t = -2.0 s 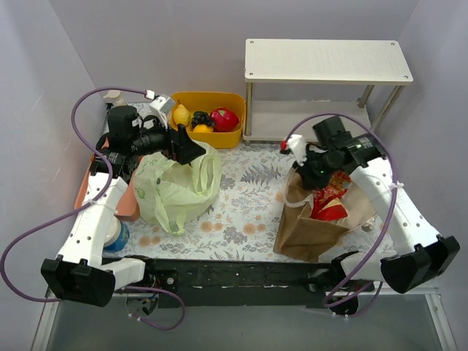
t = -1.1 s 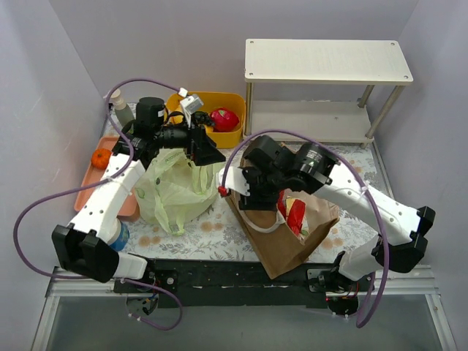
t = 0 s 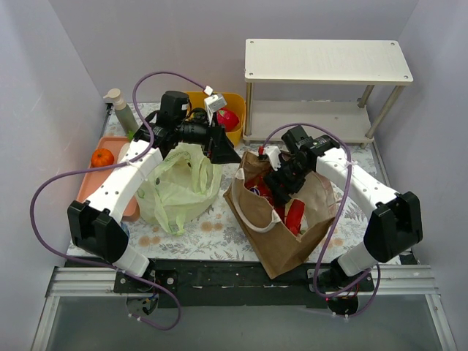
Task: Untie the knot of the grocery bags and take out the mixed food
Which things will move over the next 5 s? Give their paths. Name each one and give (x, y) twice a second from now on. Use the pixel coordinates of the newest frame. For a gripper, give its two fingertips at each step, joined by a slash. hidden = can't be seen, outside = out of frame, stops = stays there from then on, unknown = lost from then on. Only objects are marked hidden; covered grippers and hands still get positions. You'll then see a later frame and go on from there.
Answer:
red and white cassava chips bag: (295, 218) (296, 218) (296, 219) (295, 218) (295, 218) (295, 217) (292, 176) (284, 88) (274, 33) (291, 46) (304, 48)
robot's left gripper: (235, 147)/(242, 160) (233, 150)/(242, 162) (233, 151)/(242, 163) (231, 153)/(240, 166) (231, 153)/(241, 165) (229, 155)/(239, 167) (226, 156)/(237, 170) (225, 153)/(236, 167) (223, 156)/(235, 171) (220, 160)/(232, 174) (221, 161)/(233, 174)
robot's right gripper: (275, 205)/(284, 195) (277, 184)/(277, 184) (294, 207)/(300, 194) (294, 197)/(294, 197) (298, 179)/(303, 166) (291, 209)/(294, 201) (293, 156)/(293, 156) (297, 63)/(297, 63) outside (336, 29)/(336, 29) (336, 30)/(361, 21)

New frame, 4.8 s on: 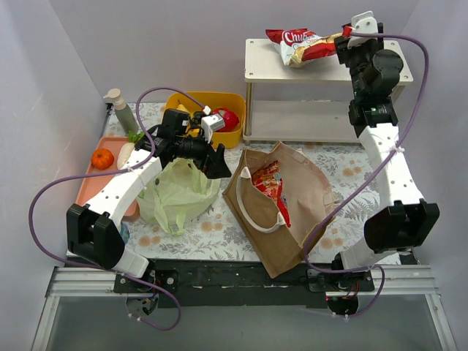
red and white cassava chips bag: (303, 47) (305, 51) (313, 56) (323, 58) (328, 57) (307, 57) (290, 57) stops
robot's left gripper: (220, 160)/(232, 175) (221, 162)/(233, 175) (221, 160)/(233, 173) (221, 162)/(233, 175) (218, 162)/(231, 175) (218, 162)/(231, 175) (215, 163)/(229, 176) (204, 147)/(223, 159) (204, 143)/(223, 155) (205, 145)/(223, 157) (209, 145)/(226, 157)
robot's right gripper: (345, 34)/(367, 27) (299, 22)/(318, 13) (316, 57)/(334, 52) (298, 22)/(320, 13) (284, 42)/(300, 34) (266, 59)/(266, 59) (249, 69)/(253, 59) (260, 82)/(277, 53) (273, 191)/(280, 173) (267, 183)/(273, 180) (275, 164)/(275, 164)

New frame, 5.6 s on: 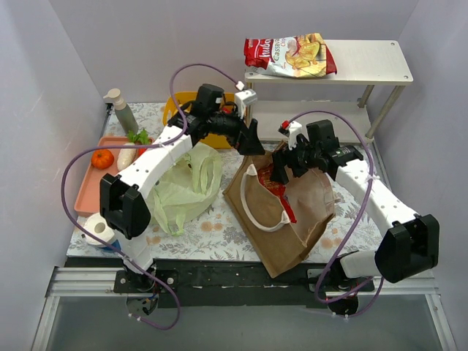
brown paper bag with white handles: (280, 206) (276, 208) (272, 190) (268, 202) (258, 203) (258, 206) (254, 205) stops
red snack bag with blue logo: (274, 192) (269, 192) (276, 181) (278, 151) (289, 110) (315, 132) (333, 112) (324, 137) (315, 156) (327, 133) (338, 124)
robot's left gripper: (254, 139)/(266, 152) (250, 169)/(251, 171) (233, 161)/(235, 164) (227, 178)/(228, 180) (215, 188)/(216, 191) (218, 192)/(218, 194) (216, 196)/(217, 198) (216, 196)/(217, 199) (215, 196)/(216, 199) (217, 194)/(218, 197) (219, 193)/(220, 195)
robot's right gripper: (270, 178)/(287, 166) (263, 188)/(277, 180) (277, 165)/(277, 165) (280, 149)/(280, 149) (300, 84)/(300, 84) (325, 108)/(325, 108) (347, 87)/(347, 87) (353, 105)/(353, 105) (327, 141)/(327, 141) (345, 102)/(346, 102) (326, 151)/(339, 163)

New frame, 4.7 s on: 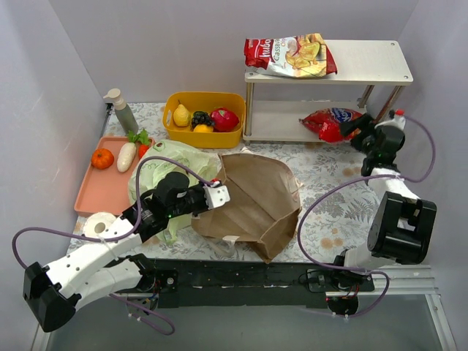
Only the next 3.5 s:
brown paper bag with white handles: (252, 204) (253, 203) (253, 203) (253, 203) (253, 203) (253, 203) (254, 202) (261, 198)
red snack bag with blue logo: (333, 124) (338, 124) (333, 122) (332, 120) (332, 117) (333, 114) stops
robot's left gripper: (218, 194)/(218, 196) (218, 193)/(219, 195) (219, 192)/(219, 194) (219, 193)/(220, 196) (221, 193)/(221, 195) (221, 192)/(222, 195) (221, 192)/(222, 194) (217, 165)/(229, 191)
robot's right gripper: (341, 123)/(356, 134) (332, 136)/(341, 144) (329, 122)/(338, 124) (326, 121)/(330, 121) (334, 107)/(339, 105) (328, 110)/(335, 103) (326, 109)/(332, 99) (329, 111)/(351, 94)

